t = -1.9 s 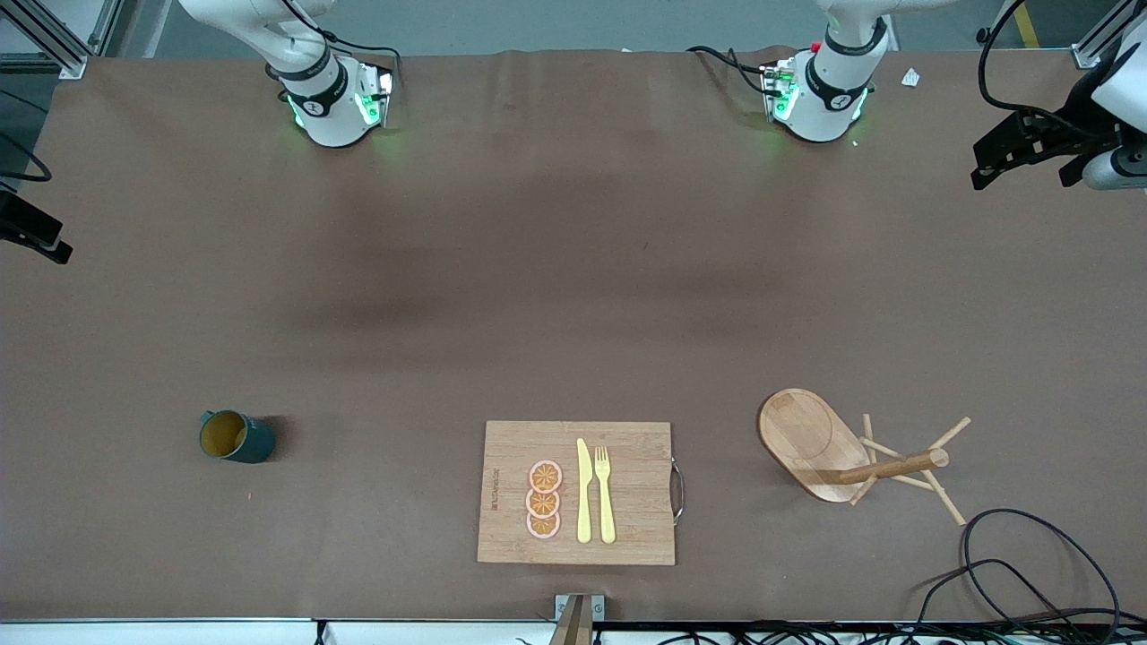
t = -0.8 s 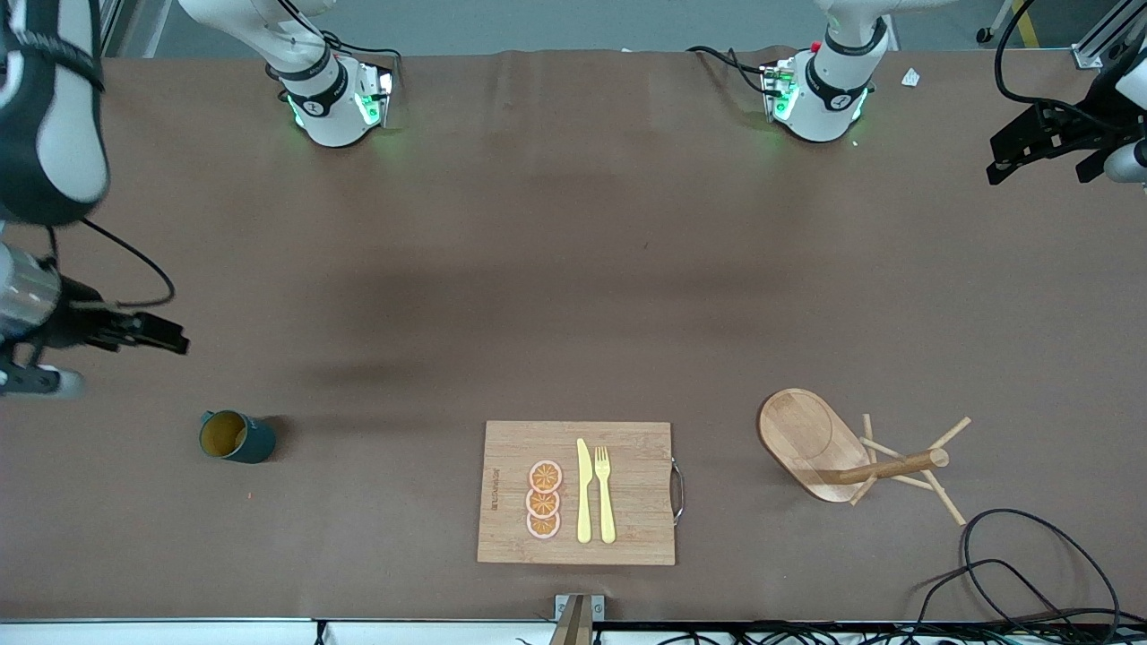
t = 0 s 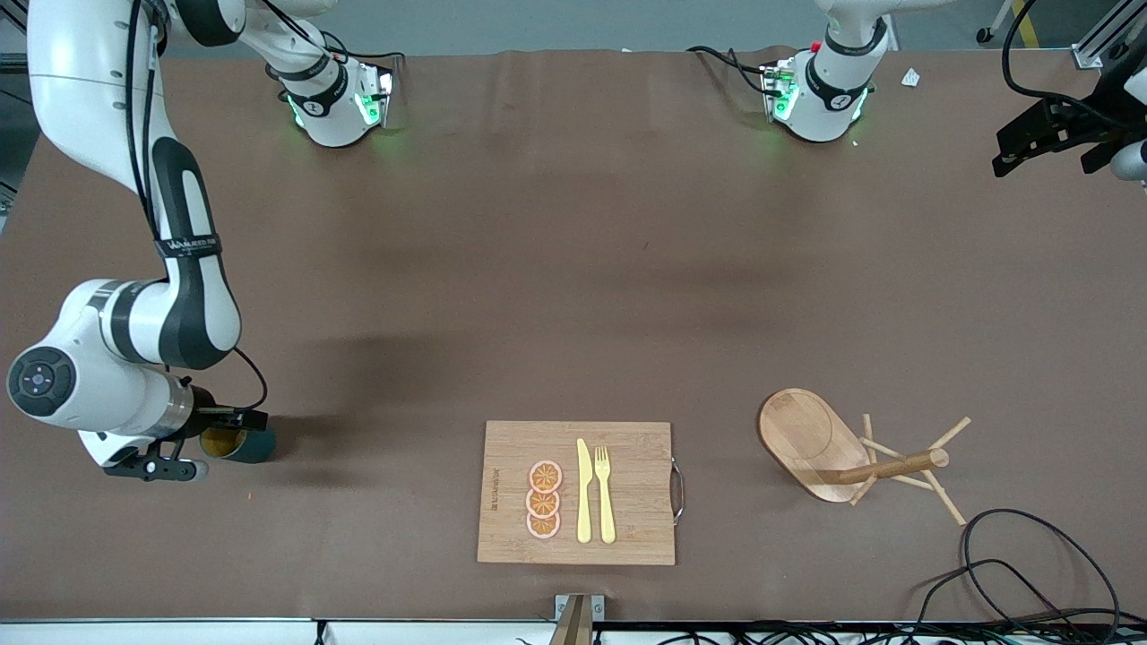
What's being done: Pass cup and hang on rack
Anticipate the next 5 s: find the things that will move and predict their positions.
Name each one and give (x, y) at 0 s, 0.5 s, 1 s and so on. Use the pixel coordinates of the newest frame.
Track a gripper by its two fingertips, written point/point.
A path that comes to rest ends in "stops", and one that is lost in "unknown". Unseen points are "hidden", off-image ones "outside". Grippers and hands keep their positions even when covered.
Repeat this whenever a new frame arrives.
dark teal mug: (237, 435) (243, 436) (248, 437) (254, 437) (373, 407) (493, 378) (612, 348) (627, 346) stops
robot's left gripper: (998, 171)/(1080, 167) (997, 172)/(1079, 170) (1002, 170)/(1085, 168) (1006, 170)/(1089, 168) (1006, 170)/(1089, 168) (1002, 171)/(1085, 170) (1000, 175)/(1082, 173) (999, 176)/(1081, 174) (929, 203)/(1005, 192) (799, 258)/(864, 234) (690, 311)/(739, 275)
robot's right gripper: (205, 420)/(257, 425) (219, 429)/(265, 433) (240, 432)/(253, 433) (261, 435)/(264, 435) (380, 418)/(382, 418) (536, 369)/(538, 369) (625, 334)/(629, 333) (632, 328)/(637, 327) (624, 339)/(640, 337) (503, 393)/(535, 391) (319, 437)/(383, 432)

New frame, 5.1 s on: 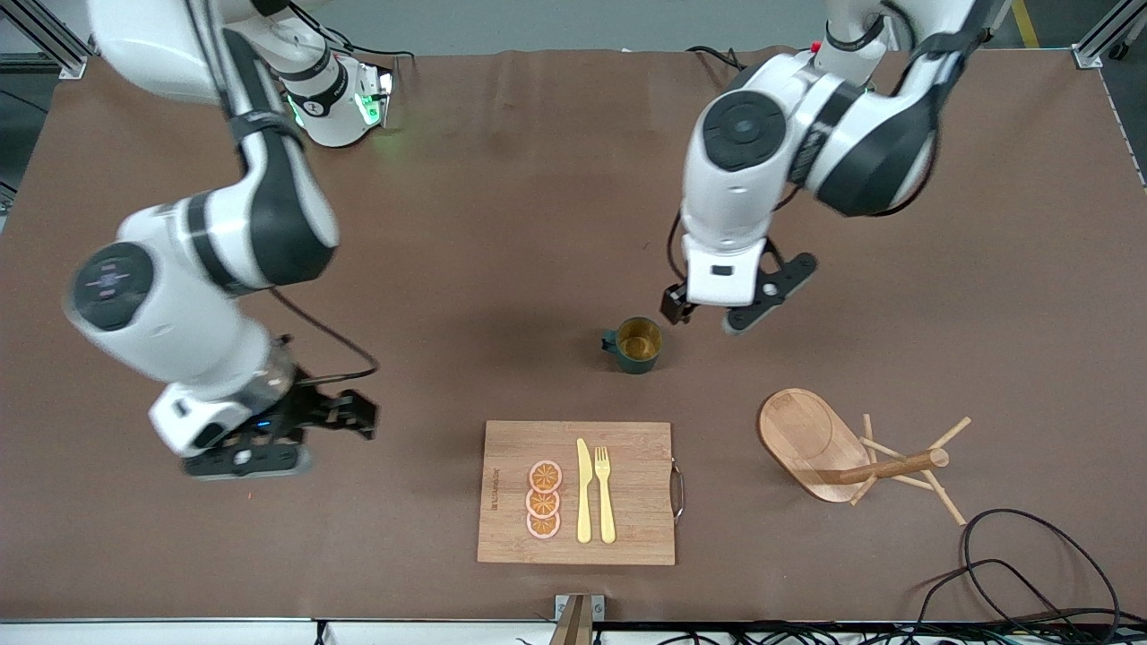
dark teal mug: (634, 346) (634, 346) (634, 346) (634, 346) (634, 346) (635, 345) (638, 342) (638, 340) (637, 340) (645, 346) (679, 359)
robot's left gripper: (683, 317)/(729, 279) (618, 347)/(652, 306) (592, 332)/(617, 292) (596, 345)/(616, 305) (598, 352)/(617, 315) (608, 350)/(625, 315) (609, 341)/(625, 308) (608, 335)/(621, 310) (612, 332)/(620, 317) (608, 333)/(613, 325) (637, 342)/(642, 332)
robot's right gripper: (299, 439)/(363, 435) (118, 427)/(182, 431) (20, 383)/(89, 392) outside/(67, 335) outside/(65, 300) stops

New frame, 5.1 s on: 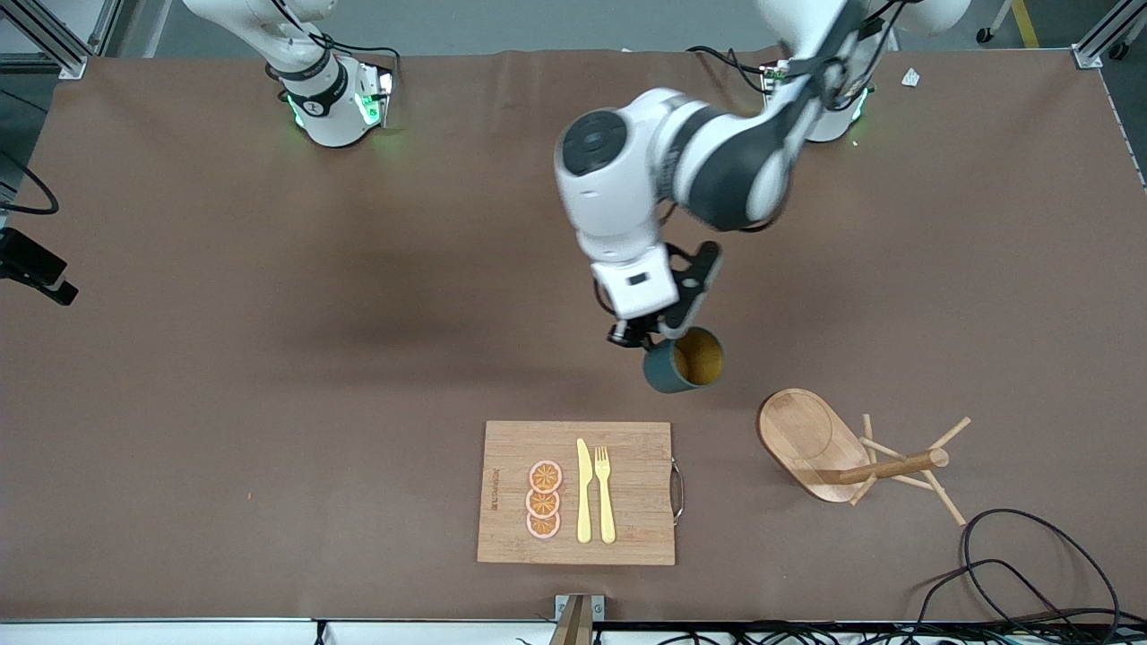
dark teal mug: (683, 360) (778, 385) (836, 407) (835, 421) (830, 421) (830, 421) (841, 425) (855, 430) (856, 433) (862, 437) (863, 440)
robot's left gripper: (644, 342)/(650, 332) (746, 358)/(752, 346) (819, 375)/(822, 362) (827, 393)/(828, 381) (829, 391)/(830, 381) (832, 393)/(833, 382) (852, 402)/(851, 391) (863, 407)/(862, 395) (863, 412)/(862, 400) (870, 417)/(869, 405) (877, 420)/(875, 408)

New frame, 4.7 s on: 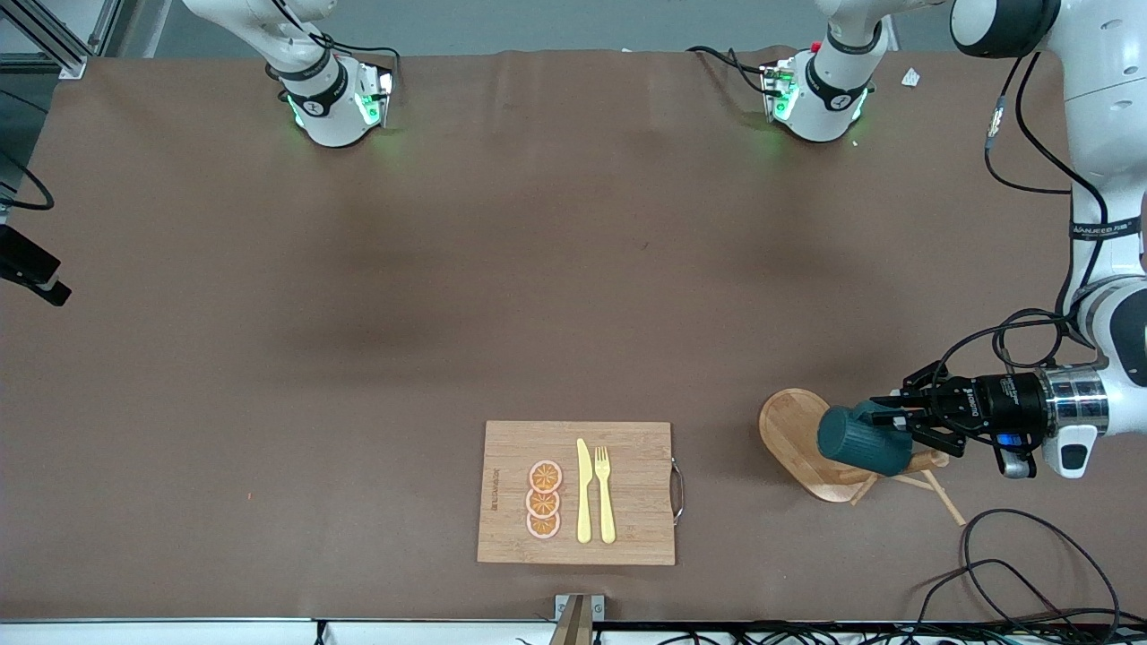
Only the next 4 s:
robot's left gripper: (873, 418)/(871, 406) (881, 428)/(876, 402) (912, 446)/(897, 386) (909, 390)/(911, 335) (930, 313)/(968, 279) (1004, 268)/(1075, 255) (1014, 211)/(1092, 201) (1009, 202)/(1087, 193) (1002, 205)/(1080, 197)

